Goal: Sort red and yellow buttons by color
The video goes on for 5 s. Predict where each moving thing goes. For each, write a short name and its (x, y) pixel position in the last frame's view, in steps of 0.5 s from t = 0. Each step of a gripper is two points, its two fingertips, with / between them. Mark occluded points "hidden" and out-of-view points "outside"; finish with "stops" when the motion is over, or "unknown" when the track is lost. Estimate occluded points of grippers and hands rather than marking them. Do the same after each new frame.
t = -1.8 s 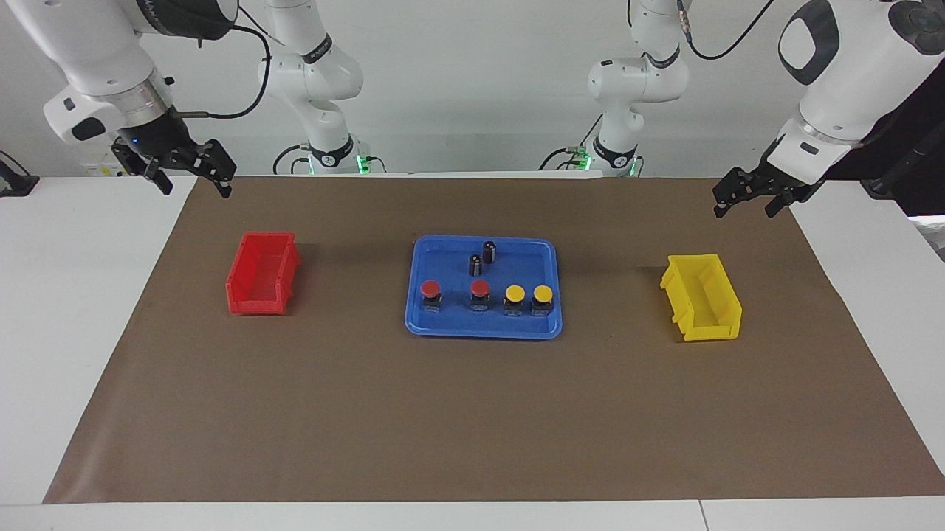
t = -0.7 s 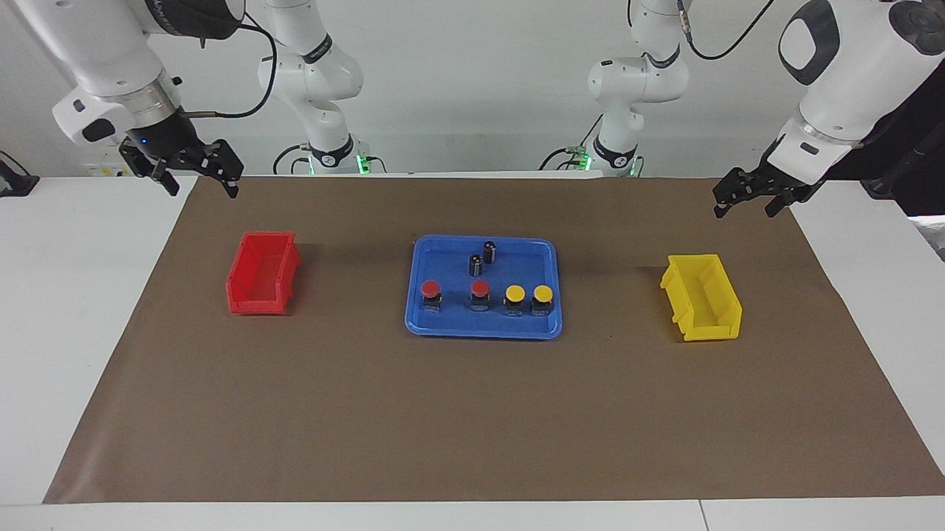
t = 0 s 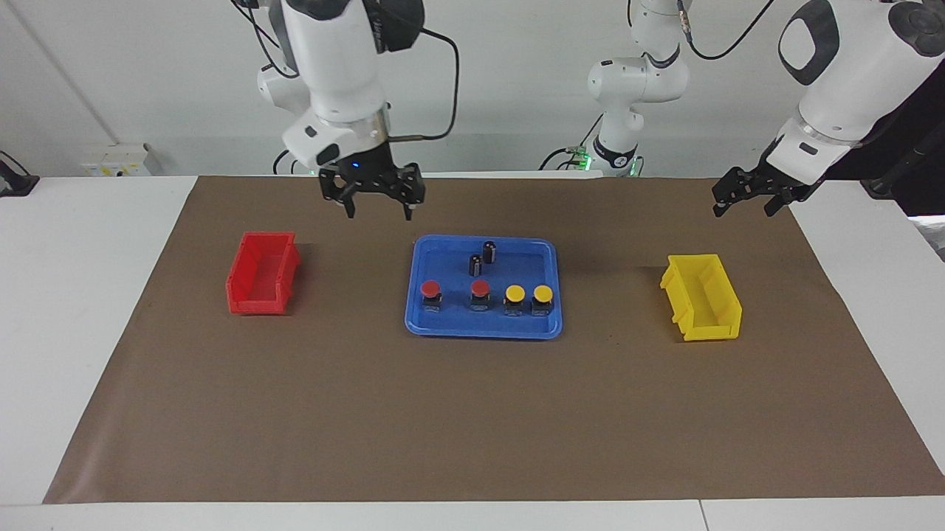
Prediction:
red push button: (431, 296) (431, 296) (431, 296) (431, 296) (431, 296) (421, 298) (332, 257) (279, 252) (269, 254) (263, 257) (259, 260)
robot's left gripper: (721, 213)/(768, 211) (718, 214)/(766, 213) (711, 216)/(757, 214) (709, 216)/(755, 214) (709, 216)/(755, 215) (706, 222)/(751, 220) (620, 256)/(664, 253) (542, 293)/(579, 287) (531, 291)/(564, 286) (530, 297)/(559, 293) (535, 299)/(552, 297)
robot's right gripper: (353, 215)/(406, 217) (431, 276)/(477, 278) (417, 284)/(458, 287) (415, 290)/(454, 292) (416, 294)/(449, 295) (414, 299)/(430, 300) (324, 256)/(343, 256) (268, 252)/(286, 250) (255, 260)/(271, 258) stops

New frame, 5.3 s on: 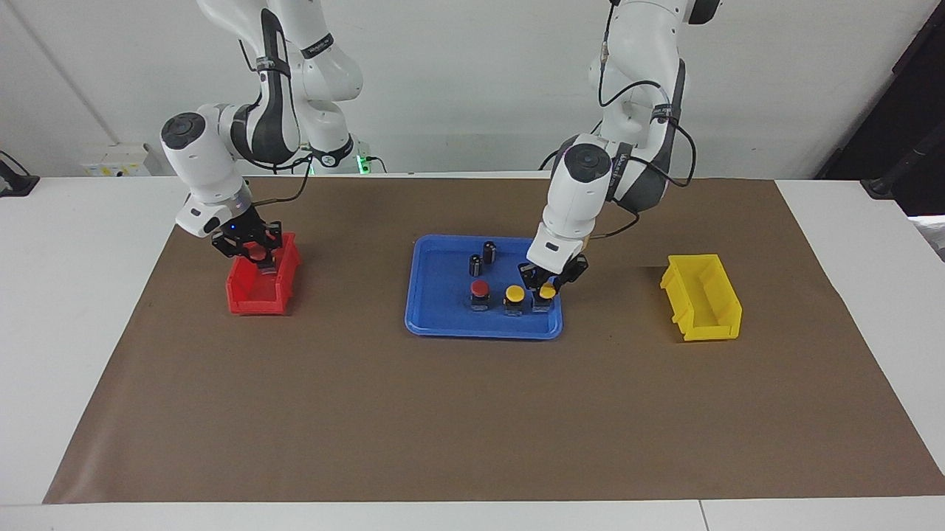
red push button: (480, 295) (480, 295) (480, 295) (480, 295) (480, 295) (480, 295) (480, 295) (480, 295) (480, 295) (480, 295) (461, 290)
yellow push button: (543, 298) (631, 273) (721, 286) (713, 282) (701, 280) stops
robot's left gripper: (536, 296)/(553, 293) (628, 270)/(646, 266) (722, 280)/(739, 277) (709, 276)/(726, 275) (695, 276)/(712, 274) (690, 277)/(711, 275) (696, 275)/(720, 273) (728, 228)/(774, 226) (727, 207)/(777, 207) (730, 208)/(780, 207) (736, 211)/(786, 210)
robot's right gripper: (254, 262)/(270, 259) (255, 262)/(272, 260) (253, 263)/(274, 259) (245, 258)/(267, 254) (275, 245)/(303, 241) (433, 275)/(471, 275) (463, 299)/(498, 298) (459, 303)/(494, 303) (463, 296)/(497, 295) (462, 296)/(492, 295) (469, 299)/(484, 299)

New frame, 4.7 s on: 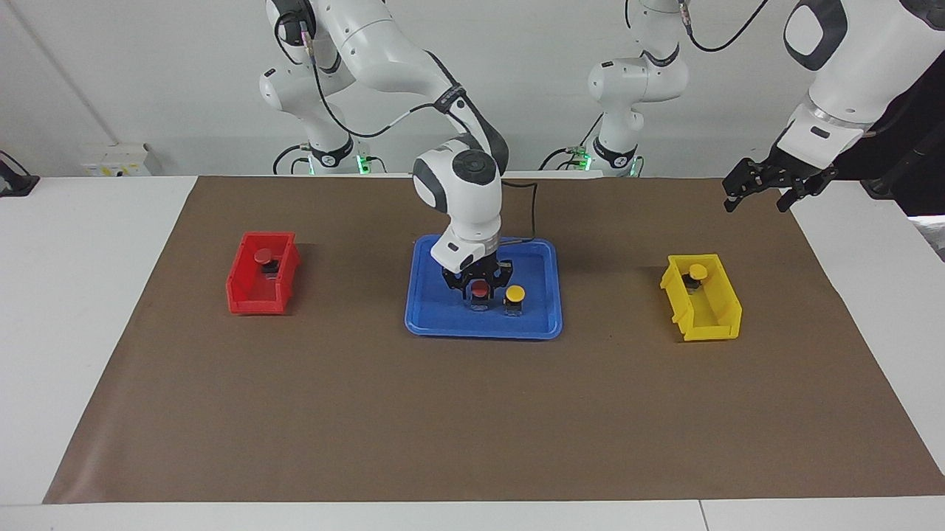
red push button: (480, 295) (446, 287) (303, 265) (258, 270) (254, 280) (255, 286) stops
yellow push button: (514, 299) (514, 299) (514, 299) (514, 299) (514, 299) (514, 300) (536, 298) (614, 301) (702, 309) (729, 311) (721, 311)
robot's left gripper: (732, 208)/(782, 207) (733, 214)/(783, 213) (575, 253)/(618, 251) (505, 273)/(546, 271) (498, 292)/(537, 289) (507, 296)/(525, 294) (510, 288)/(528, 285) (623, 300)/(641, 296) (704, 303)/(722, 299) (729, 306)/(748, 302) (716, 304)/(734, 301)
robot's right gripper: (466, 298)/(490, 297) (448, 294)/(464, 294) (291, 261)/(309, 259) (245, 274)/(262, 272) (236, 282)/(253, 280) (246, 290)/(263, 287) (251, 290)/(267, 288) (252, 289)/(270, 287) (244, 288)/(273, 284) (212, 268)/(259, 260) (175, 204)/(229, 200)

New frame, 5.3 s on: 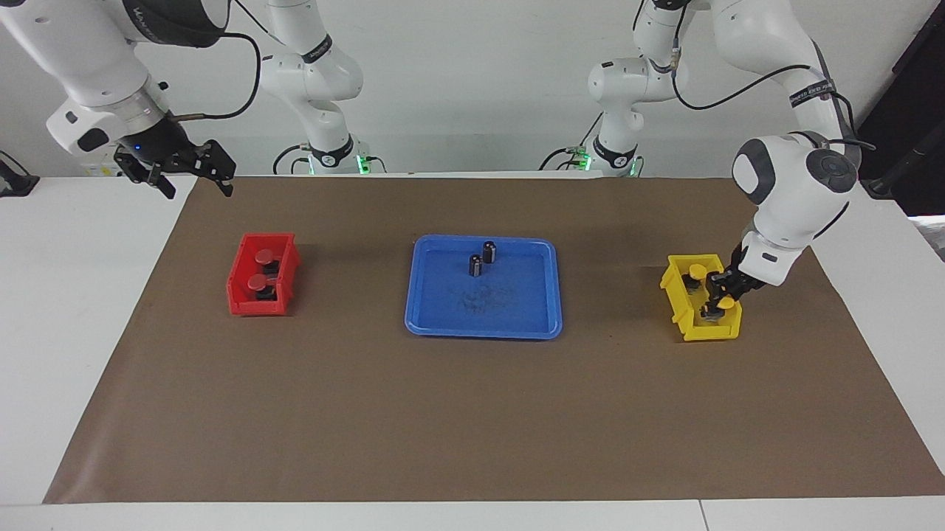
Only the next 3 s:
robot's left gripper: (715, 302)/(732, 298) (705, 304)/(722, 301) (705, 304)/(722, 301) (704, 305)/(726, 300) (714, 272)/(761, 270) (725, 212)/(779, 213) (722, 197)/(775, 200)

